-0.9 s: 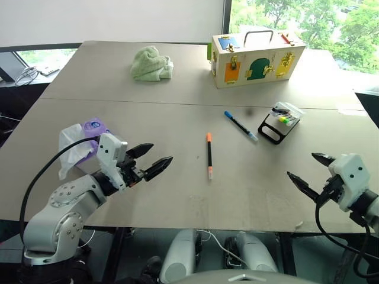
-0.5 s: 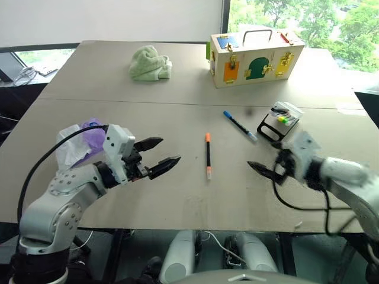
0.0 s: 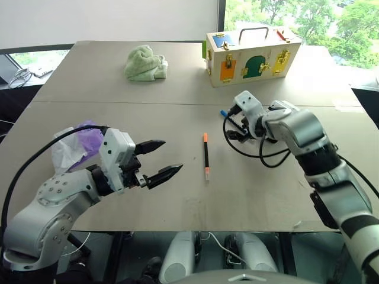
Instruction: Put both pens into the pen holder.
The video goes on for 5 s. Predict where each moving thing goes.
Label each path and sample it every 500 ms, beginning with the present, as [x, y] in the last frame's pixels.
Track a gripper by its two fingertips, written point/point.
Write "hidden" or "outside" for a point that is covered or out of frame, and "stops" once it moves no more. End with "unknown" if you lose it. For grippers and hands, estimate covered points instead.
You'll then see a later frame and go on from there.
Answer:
blue-capped pen: [239, 125] [239, 119] [238, 89] [259, 80] [271, 94] [280, 108] [286, 112] [281, 111] stops
orange-capped pen: [208, 156] [208, 156] [208, 156] [208, 156] [208, 156] [208, 156] [210, 156] [210, 159] [219, 148] [246, 127] [282, 102]
left gripper: [166, 142]/[183, 164] [165, 139]/[184, 161] [168, 135]/[189, 156] [180, 131]/[197, 153] [185, 127]/[201, 151] [185, 133]/[203, 150] [198, 141]/[213, 153] [205, 153]/[212, 160] [205, 149]/[210, 154] [199, 134]/[209, 146] [198, 125]/[211, 144]
right gripper: [243, 120]/[226, 134] [236, 111]/[223, 118] [235, 78]/[229, 83] [256, 67]/[252, 71] [271, 80]/[264, 90] [283, 92]/[265, 114] [279, 133]/[261, 163] [262, 157]/[246, 181] [250, 141]/[235, 153] [258, 119]/[249, 125] [283, 93]/[277, 96]

